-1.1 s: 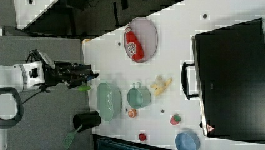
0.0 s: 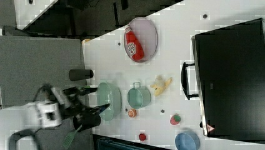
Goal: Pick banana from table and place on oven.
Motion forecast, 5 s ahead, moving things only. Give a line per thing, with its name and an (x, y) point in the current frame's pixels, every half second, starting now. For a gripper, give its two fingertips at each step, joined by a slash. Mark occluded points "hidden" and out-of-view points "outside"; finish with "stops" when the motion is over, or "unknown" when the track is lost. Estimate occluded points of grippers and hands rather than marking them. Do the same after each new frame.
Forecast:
yellow plush peeled banana: (161, 86) (161, 86) (161, 86) (161, 91) (158, 94) (142, 91) (126, 89) (109, 88) (103, 89) (159, 94) (203, 98)
black robot gripper: (98, 89)/(110, 105) (123, 86)/(134, 101) (145, 83)/(155, 96) (153, 85)/(161, 96) (157, 86)/(164, 95) (143, 83)/(148, 90) (128, 80)/(132, 86) (111, 78)/(115, 84) (106, 78)/(110, 85) (162, 83)/(166, 90) (205, 87)/(210, 95)

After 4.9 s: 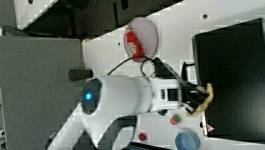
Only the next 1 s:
yellow plush peeled banana: (201, 99) (208, 96) (214, 93)
black robot gripper: (205, 88)/(209, 95) (203, 84)/(212, 96) (202, 80)/(214, 97)

